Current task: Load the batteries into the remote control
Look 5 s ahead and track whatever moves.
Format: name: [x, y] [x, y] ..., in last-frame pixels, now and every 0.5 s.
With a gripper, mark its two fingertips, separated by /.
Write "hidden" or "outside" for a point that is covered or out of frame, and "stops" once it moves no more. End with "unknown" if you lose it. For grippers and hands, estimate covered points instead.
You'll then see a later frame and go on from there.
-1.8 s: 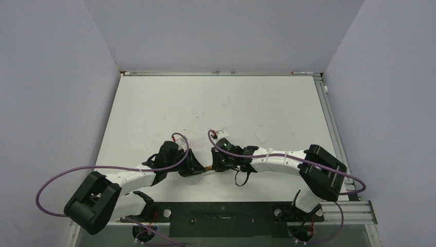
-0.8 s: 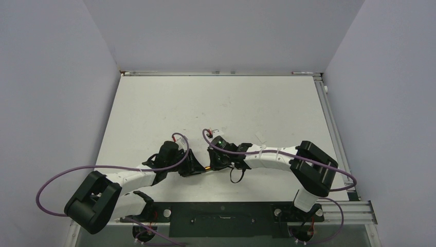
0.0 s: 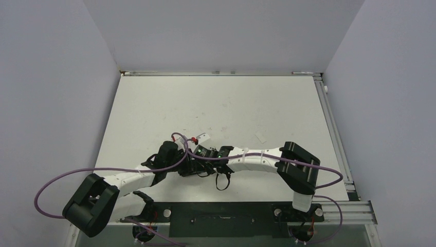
robot's left gripper: [200, 171]/[205, 169] [199, 170]/[204, 169] [198, 168]/[202, 167] [200, 157]/[201, 157] [204, 161]/[205, 161] [205, 164]/[206, 164] [208, 168]/[209, 168] [209, 170]/[210, 170] [208, 168]/[211, 167] [202, 168]/[212, 167] [200, 166]/[212, 165]
robot's right gripper: [210, 168]/[212, 166] [208, 168]/[210, 167] [212, 166]/[214, 164] [223, 168]/[225, 167] [229, 172]/[231, 171] [229, 168]/[232, 168] [223, 160]/[225, 160] [230, 152]/[234, 152] [246, 138]/[256, 137] [253, 137]/[265, 136] [255, 139]/[266, 138]

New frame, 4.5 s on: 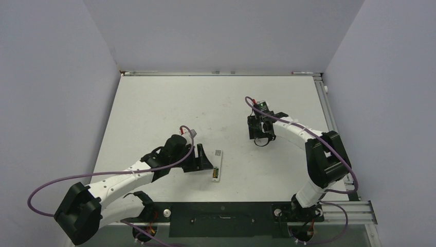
white battery cover: [261, 137] [261, 137] [261, 137] [260, 138] [260, 139] [259, 140] [254, 145] [248, 154] hidden hidden hidden
robot's left gripper: [202, 168]/[213, 166] [200, 166]/[212, 165] [199, 166]/[211, 165] [199, 166]/[211, 165] [199, 166]/[211, 165] [199, 167]/[211, 166] [198, 169]/[210, 168] [200, 173]/[211, 171] [209, 175]/[218, 172] [218, 176]/[227, 173] [213, 173]/[221, 172]
robot's right gripper: [253, 137]/[265, 136] [255, 139]/[266, 138] [254, 138]/[263, 137] [253, 139]/[260, 138] [254, 139]/[258, 139] [253, 140]/[257, 139] [248, 145]/[253, 144] [243, 152]/[247, 151] [239, 158]/[243, 157] [237, 161]/[241, 159] [236, 164]/[240, 162]

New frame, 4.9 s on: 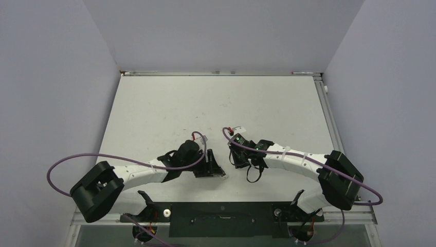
robot's left gripper: [213, 174]/[222, 172] [199, 168]/[209, 167] [194, 166]/[204, 165] stops
robot's right gripper: [236, 164]/[241, 162] [228, 165]/[232, 162] [222, 172]/[226, 169] [220, 173]/[223, 170] [220, 173]/[223, 170] [219, 173]/[224, 170] [219, 173]/[224, 169] [219, 173]/[224, 170] [217, 171]/[223, 167] [215, 163]/[218, 162] [215, 162]/[217, 161]

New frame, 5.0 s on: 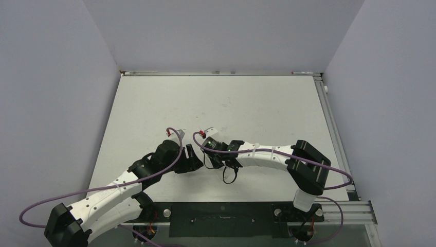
robot's left gripper: [192, 165]/[202, 163] [192, 165]/[202, 163] [192, 165]/[202, 163] [192, 165]/[202, 163] [192, 165]/[202, 163] [192, 165]/[202, 163] [192, 165]/[202, 163] [192, 165]/[202, 163] [191, 164]/[202, 163] [195, 157]/[208, 155] [213, 144]/[218, 143]
robot's right gripper: [215, 162]/[217, 161] [214, 162]/[216, 161] [214, 163]/[216, 161] [215, 163]/[217, 162] [214, 164]/[217, 163] [215, 165]/[217, 164] [215, 165]/[217, 164] [215, 166]/[217, 165] [215, 161]/[220, 159] [223, 165]/[227, 163] [221, 177]/[223, 176]

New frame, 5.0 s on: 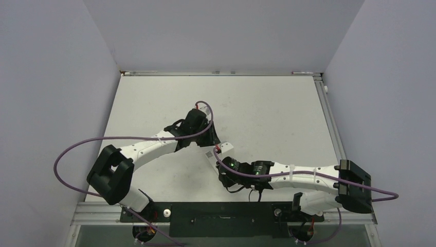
white battery cover: [221, 173] [221, 173] [221, 173] hidden [225, 167] [225, 166] stops
robot's left gripper: [216, 143]/[220, 143] [219, 147]/[221, 147] [216, 149]/[217, 149] [214, 150]/[215, 150] [209, 155]/[210, 155] [206, 159]/[207, 159] [199, 161]/[206, 160] [194, 164]/[201, 163] [194, 165]/[202, 164] [191, 164]/[200, 161] [192, 170]/[201, 167]
robot's right gripper: [219, 178]/[222, 177] [222, 178]/[224, 177] [224, 176]/[227, 175] [227, 175]/[230, 174] [228, 169]/[232, 168] [230, 163]/[237, 161] [226, 161]/[234, 159] stops

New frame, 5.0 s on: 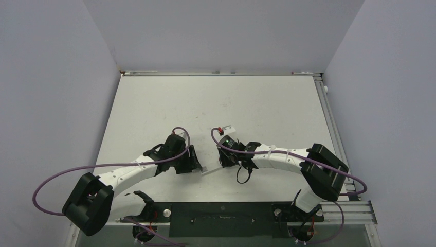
robot's left gripper: [192, 170]/[201, 168] [196, 172]/[204, 169] [198, 170]/[206, 168] [199, 169]/[207, 167] [199, 169]/[207, 166] [196, 167]/[207, 164] [186, 165]/[201, 160] [182, 165]/[197, 159] stops
robot's right gripper: [224, 161]/[232, 158] [223, 161]/[231, 158] [223, 161]/[231, 158] [219, 163]/[226, 160] [218, 165]/[226, 162] [217, 162]/[229, 153] [217, 168]/[223, 153] [223, 167]/[224, 152] [224, 171]/[225, 157] [223, 168]/[223, 160] [225, 170]/[227, 161]

